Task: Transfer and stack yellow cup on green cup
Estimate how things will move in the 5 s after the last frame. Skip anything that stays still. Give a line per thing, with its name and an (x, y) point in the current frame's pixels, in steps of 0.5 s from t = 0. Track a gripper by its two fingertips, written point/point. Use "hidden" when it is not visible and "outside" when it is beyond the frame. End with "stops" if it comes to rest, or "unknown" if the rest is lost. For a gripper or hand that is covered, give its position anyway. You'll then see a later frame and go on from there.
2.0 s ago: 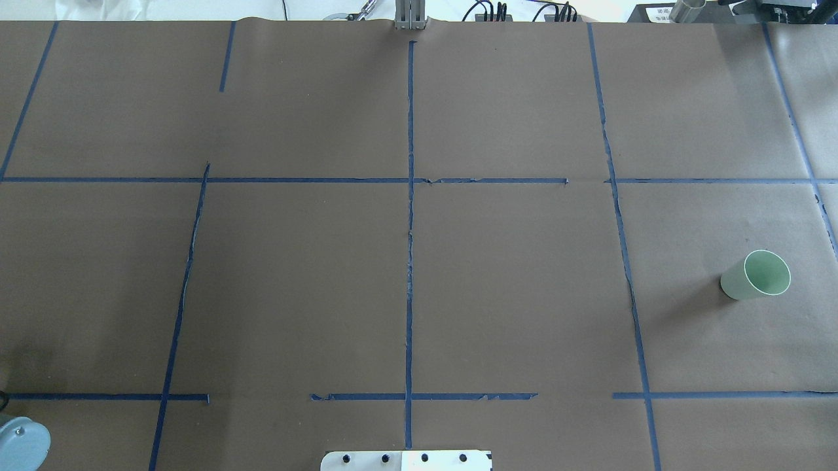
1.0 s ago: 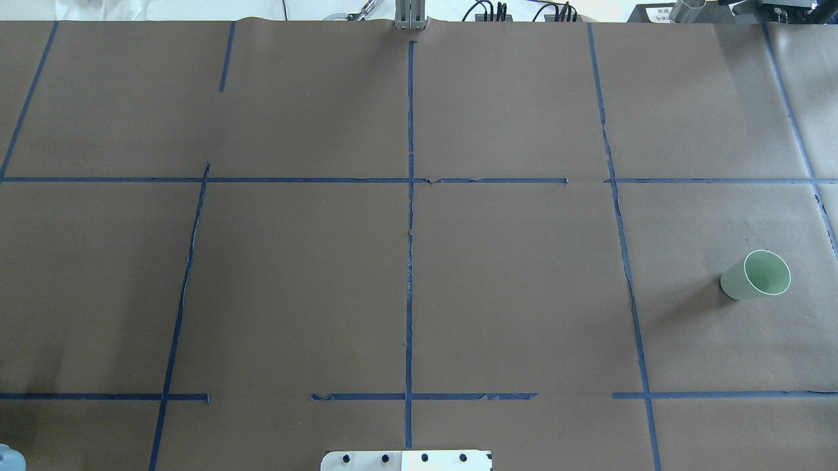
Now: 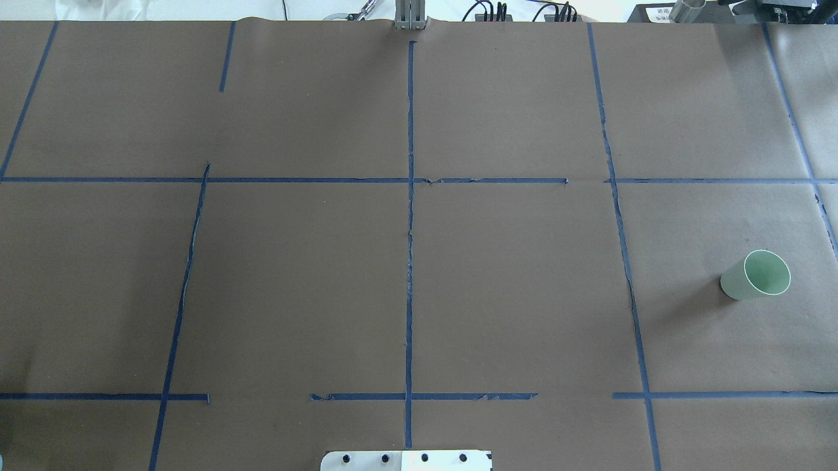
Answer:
yellow cup: hidden hidden hidden hidden hidden hidden hidden (81, 23) (242, 28) (330, 68) (393, 85)
robot's left gripper: outside outside outside outside outside outside outside (76, 10)/(117, 6) (247, 36)/(287, 38) (327, 74)/(367, 76) (384, 85)/(426, 87)
robot's right gripper: outside outside outside outside outside outside outside outside outside (779, 133)/(832, 131) (671, 110)/(728, 114)

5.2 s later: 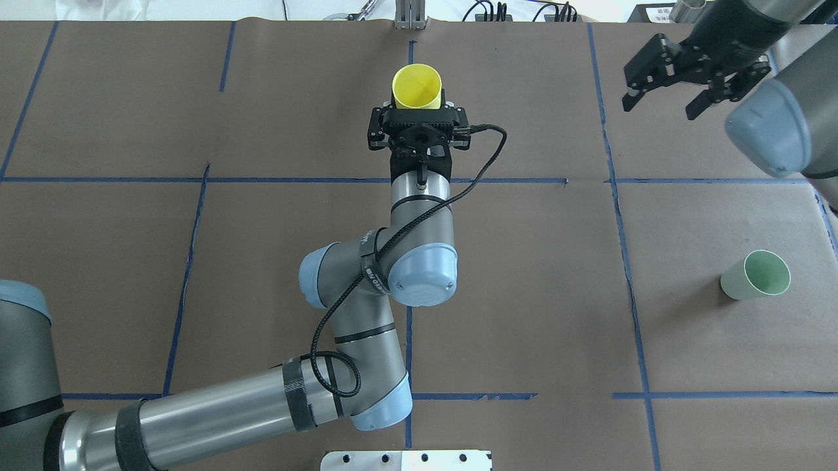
yellow cup: (418, 90) (423, 98) (426, 105) (425, 109) (423, 111) (423, 111) (422, 111) (420, 111) (420, 110) (419, 72) (421, 20)
robot's left gripper: (398, 92)/(440, 92) (407, 102)/(449, 101) (406, 105)/(448, 104) (405, 109)/(446, 109) (404, 110)/(445, 110) (405, 111)/(445, 110) (403, 112)/(444, 111) (403, 111)/(444, 111) (403, 112)/(444, 112) (387, 119)/(442, 119) (381, 125)/(434, 125)
robot's right gripper: (628, 106)/(688, 113) (537, 93)/(598, 101) (462, 63)/(523, 71) (427, 56)/(488, 62) (420, 84)/(477, 79) (422, 111)/(473, 103) (430, 114)/(470, 108) (438, 114)/(461, 110) (448, 110)/(451, 109) (447, 79)/(450, 79) outside

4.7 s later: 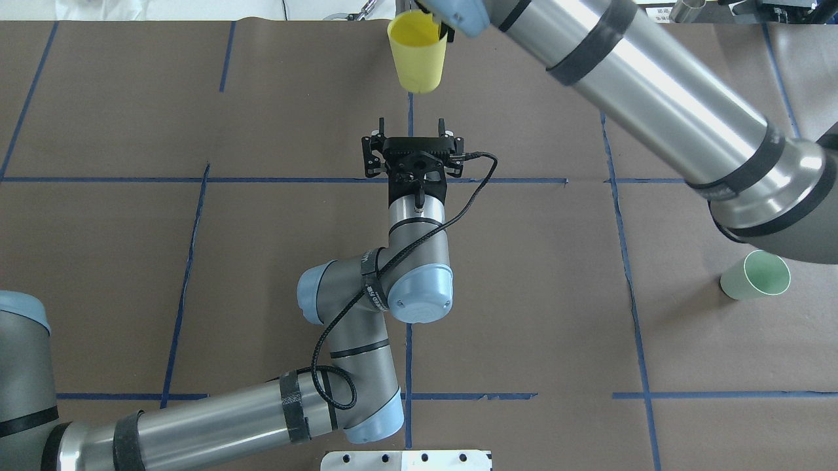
yellow cup: (418, 51) (423, 0) (488, 12) (592, 82) (697, 153) (770, 210) (794, 235) (795, 243) (793, 250) (774, 264) (766, 270)
robot's left gripper: (386, 121)/(440, 121) (377, 127)/(430, 129) (369, 115)/(423, 125) (345, 99)/(399, 111) (313, 111)/(363, 118) (286, 136)/(335, 138) (267, 141)/(318, 141) (268, 138)/(319, 139) (269, 137)/(321, 138) (270, 136)/(321, 137) (262, 144)/(313, 145)
robot's right gripper: (445, 38)/(448, 38) outside outside (622, 76)/(625, 76) (726, 146)/(728, 146) (806, 201)/(808, 201) (825, 228)/(827, 227) (827, 235)/(829, 235) (821, 241)/(823, 241) (808, 247)/(821, 244) (807, 243)/outside

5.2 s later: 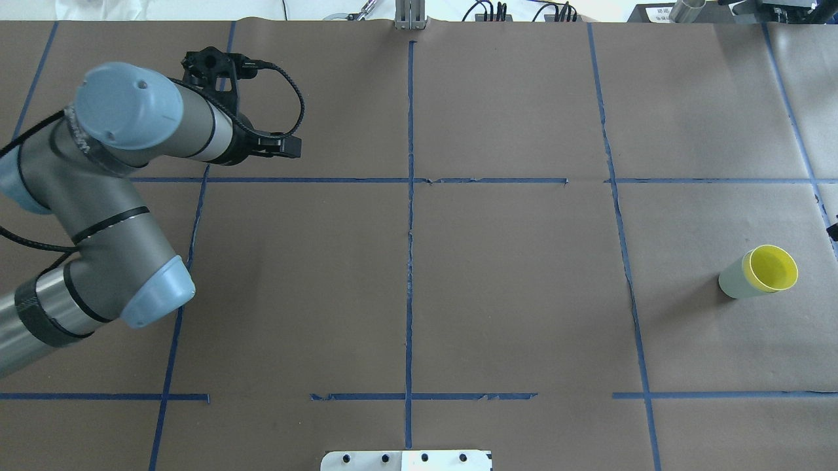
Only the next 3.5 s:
robot's left gripper: (240, 147)/(291, 151) (132, 124)/(184, 143) outside outside outside outside stops

